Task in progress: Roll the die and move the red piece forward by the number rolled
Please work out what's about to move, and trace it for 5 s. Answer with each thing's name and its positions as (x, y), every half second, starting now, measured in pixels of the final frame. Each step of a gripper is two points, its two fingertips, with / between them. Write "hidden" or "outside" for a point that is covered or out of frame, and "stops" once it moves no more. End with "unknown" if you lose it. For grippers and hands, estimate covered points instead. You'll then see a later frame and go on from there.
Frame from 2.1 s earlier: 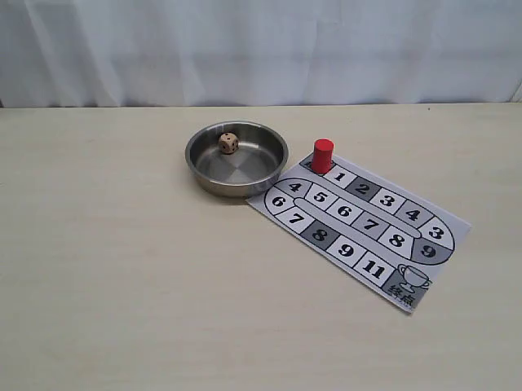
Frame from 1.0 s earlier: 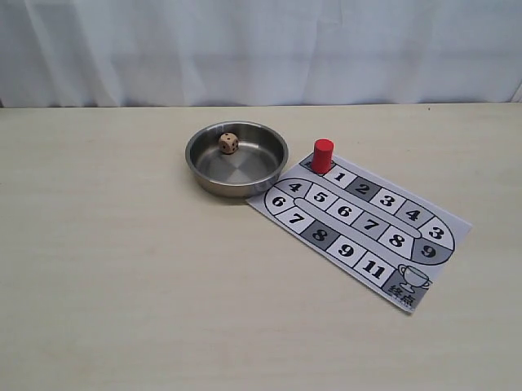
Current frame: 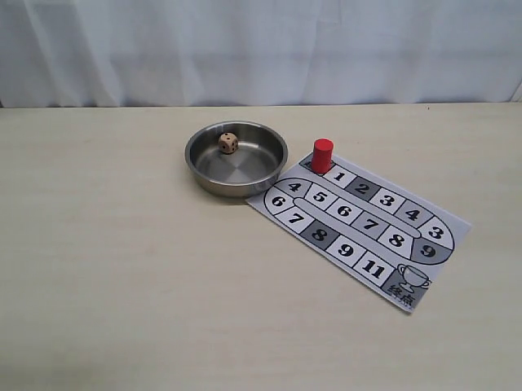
round steel bowl: (237, 158) (237, 158) (237, 158) (237, 158) (236, 158) (236, 158) (232, 158) (228, 157) (226, 156) stops
black robot gripper: outside (92, 108)/(91, 99) (204, 127)/(202, 120) (216, 141)/(212, 129) (227, 143)/(220, 132) (238, 145)/(228, 135) (245, 142)/(235, 132) (247, 143)/(237, 133) (249, 146)/(239, 135) (255, 141)/(245, 130) (259, 143)/(247, 131)

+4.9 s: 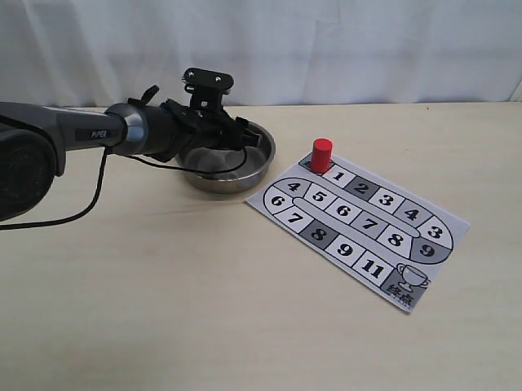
wooden die: hidden hidden hidden hidden hidden hidden hidden (224, 231) (232, 315) (236, 348) (235, 346)
black robot gripper: (259, 142)/(247, 130) (258, 146)/(248, 136) (256, 150)/(249, 141) (239, 140)/(231, 132) (211, 137)/(203, 129) (168, 174)/(159, 163) (180, 196)/(171, 183) (238, 192)/(229, 173) (235, 214)/(228, 195) (219, 248)/(214, 229) (195, 291)/(192, 271)

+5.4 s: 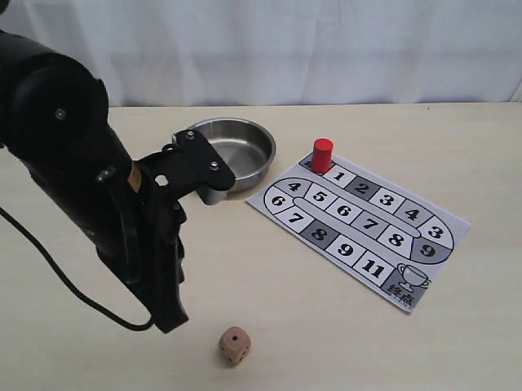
black robot gripper: (175, 326)/(174, 305) (196, 355)/(193, 333) (216, 385)/(212, 362) (220, 389)/(216, 369) (258, 324)/(250, 301) (272, 176)/(263, 159) (309, 156)/(300, 138) (337, 145)/(327, 126) (349, 144)/(339, 127) (360, 143)/(349, 126) (372, 150)/(361, 130)

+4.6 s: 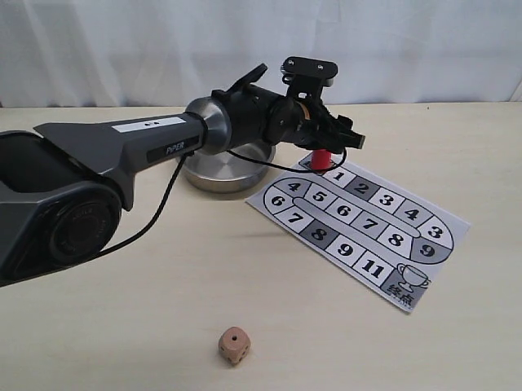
red cylindrical game piece: (322, 156) (322, 156) (322, 156) (323, 156) (326, 156) (328, 158) (329, 160) (334, 155) (344, 160) (342, 164) (342, 163)
black robot gripper: (362, 143)/(352, 125) (370, 153)/(360, 134) (363, 167)/(354, 148) (363, 168)/(355, 147) (360, 175)/(352, 153) (361, 173)/(353, 158) (362, 172)/(353, 160) (366, 165)/(357, 154) (376, 170)/(366, 158) (374, 176)/(364, 162) (374, 172)/(364, 153)

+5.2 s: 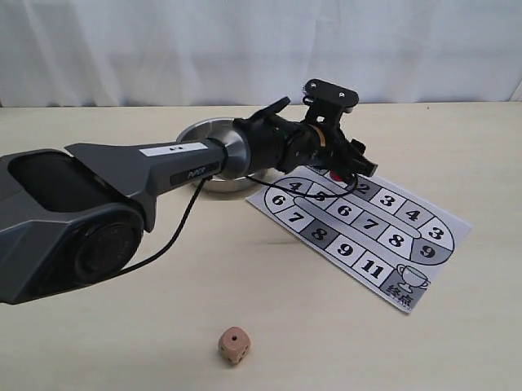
black robot gripper: (374, 170)/(364, 149) (349, 177)/(338, 159) (320, 204)/(308, 187) (215, 177)/(203, 164) outside outside outside outside outside outside outside

